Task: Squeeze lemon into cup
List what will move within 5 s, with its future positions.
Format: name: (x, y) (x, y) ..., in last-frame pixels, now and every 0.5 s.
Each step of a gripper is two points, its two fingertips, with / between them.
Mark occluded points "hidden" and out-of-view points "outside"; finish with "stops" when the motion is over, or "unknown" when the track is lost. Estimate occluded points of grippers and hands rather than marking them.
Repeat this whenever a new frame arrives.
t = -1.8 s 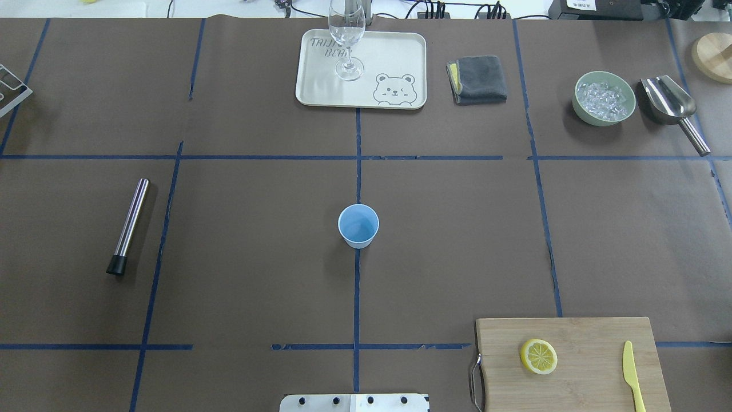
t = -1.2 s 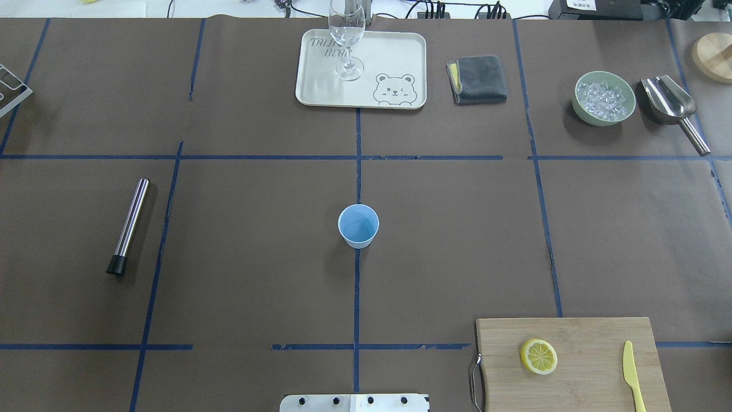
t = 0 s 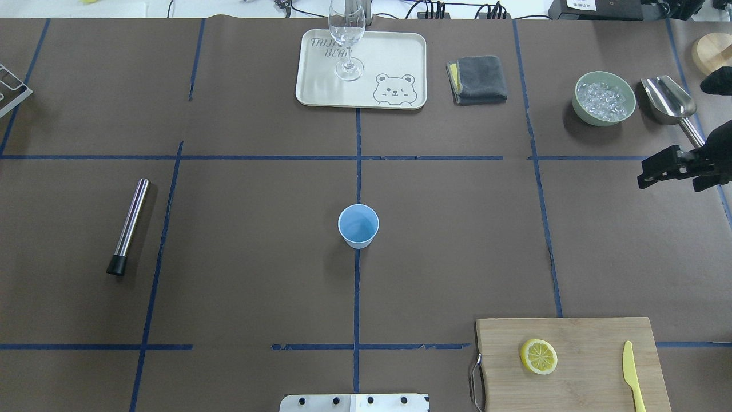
robot's right gripper: (640, 185)/(692, 187) (567, 229)/(619, 233) (527, 271)/(578, 275) (516, 309)/(566, 311) (520, 327)/(568, 329) (516, 348)/(563, 349) (518, 352)/(564, 353) (515, 357)/(560, 358) (517, 357)/(555, 358) (520, 355)/(551, 356) (524, 354)/(546, 355)

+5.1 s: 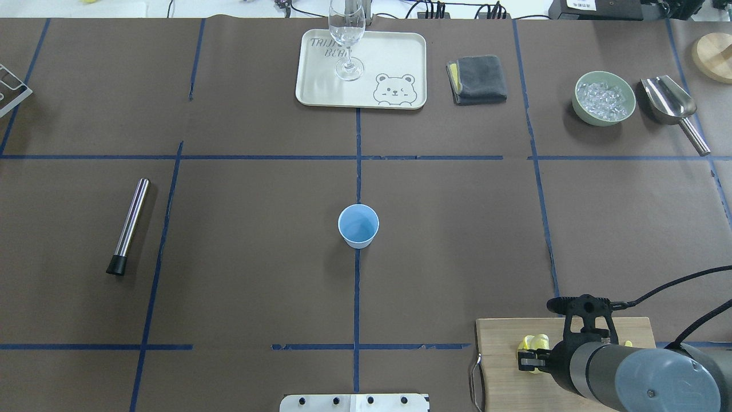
yellow lemon slice: (534, 351) (535, 339) (536, 326) (522, 297) (428, 254) (375, 225) (341, 205) (350, 209) (357, 214) (358, 227) (357, 233)
robot's right gripper: (526, 354)/(545, 355) (527, 354)/(548, 355) (524, 337)/(545, 339) (510, 298)/(531, 302) (416, 249)/(439, 254) (346, 207)/(367, 213) (331, 199)/(351, 204) (344, 204)/(363, 209) (349, 207)/(370, 213) (346, 210)/(376, 218) (339, 207)/(383, 220)

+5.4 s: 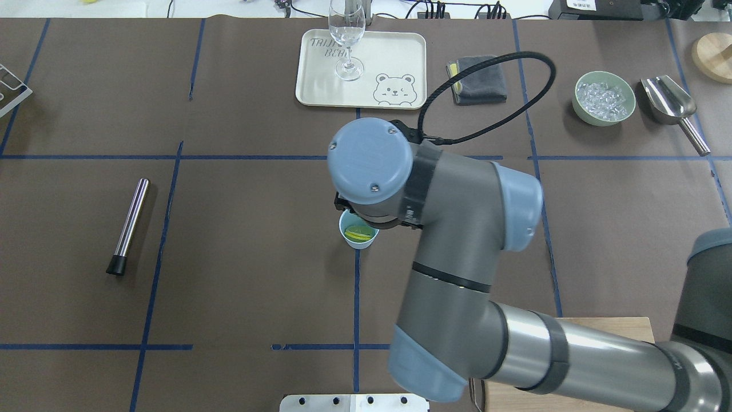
robot's left gripper: outside outside (66, 164)/(109, 170) (97, 196)/(137, 202) (113, 210)/(150, 216) (113, 212)/(149, 218) (117, 214)/(146, 219) (127, 216)/(145, 217) (131, 216)/(141, 217) (122, 212)/(152, 214) (123, 213)/(152, 215)
robot's right gripper: (366, 211)/(415, 222) (454, 188)/(509, 191) (547, 162)/(605, 159) (619, 147)/(678, 140) (636, 138)/(695, 132) stops

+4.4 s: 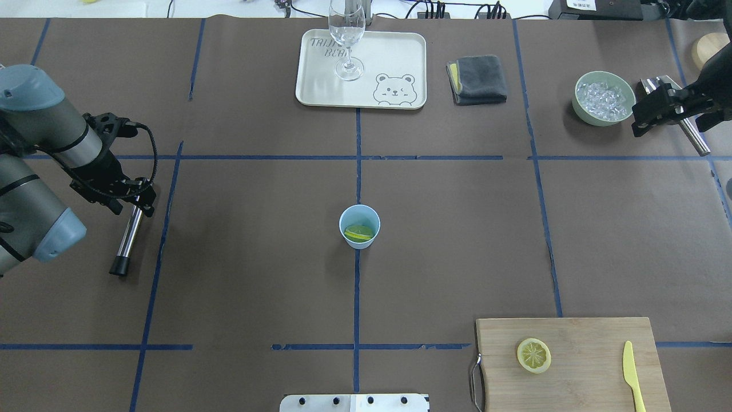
steel muddler with black tip: (132, 228) (132, 228) (132, 228) (132, 228) (132, 222) (132, 209) (141, 166) (188, 88) (242, 82) (299, 77) (331, 116)
robot's left gripper: (122, 212)/(151, 215) (123, 212)/(152, 215) (123, 213)/(152, 216) (124, 211)/(151, 214) (133, 213)/(144, 214) (131, 185)/(143, 187) (141, 106)/(154, 109) (185, 68)/(199, 72) (247, 64)/(260, 67) (293, 64)/(306, 68) (322, 104)/(337, 108)
robot's right gripper: (637, 132)/(696, 127) (637, 132)/(696, 127) (637, 132)/(696, 127) (637, 131)/(696, 126) (637, 131)/(696, 126) (637, 130)/(697, 125) (636, 131)/(695, 127) (643, 133)/(702, 129) (717, 132)/outside outside outside

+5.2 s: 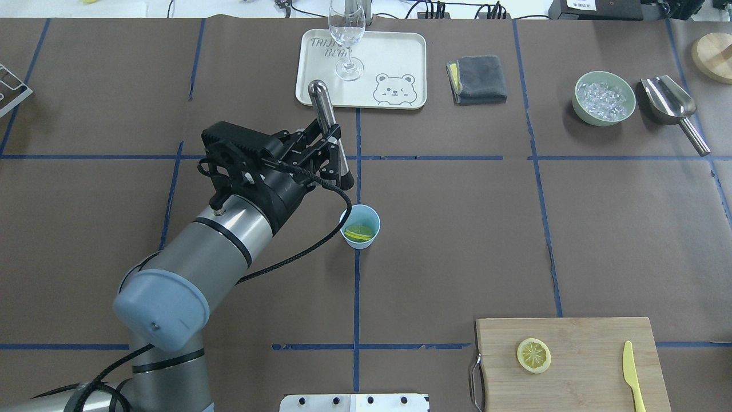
steel muddler with black tip: (332, 136) (350, 172) (358, 185) (359, 190) (361, 196) (363, 206) (365, 204) (366, 183) (342, 133) (290, 105) (214, 128)
robot's left gripper: (323, 123)/(338, 127) (346, 165)/(361, 170) (351, 173)/(366, 178) (356, 177)/(370, 182) (354, 185)/(368, 191) (356, 198)/(369, 203) (360, 195)/(374, 201) (362, 170)/(376, 176) (343, 120)/(358, 126) (260, 84)/(273, 91) (171, 113)/(181, 120)

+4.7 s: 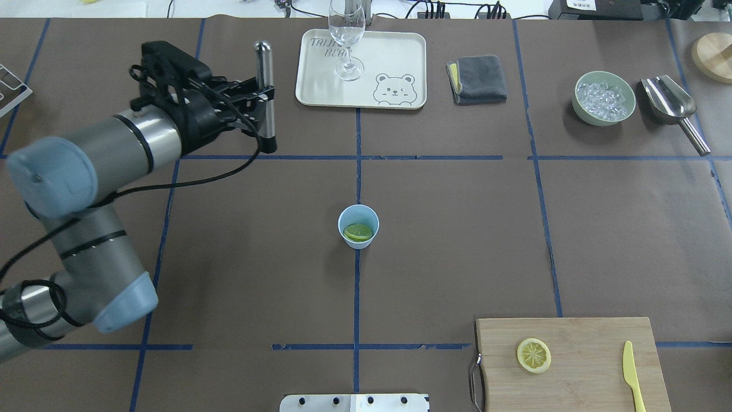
steel muddler with black tip: (265, 98) (181, 147) (118, 188) (100, 206) (99, 213) (97, 219) stops
robot's left gripper: (222, 90)/(234, 97) (149, 132)/(160, 138) (113, 173)/(126, 176) (86, 202)/(100, 203) (88, 204)/(101, 205) (94, 203)/(107, 204) (82, 199)/(120, 202) (78, 161)/(124, 165) outside/(39, 100) outside outside

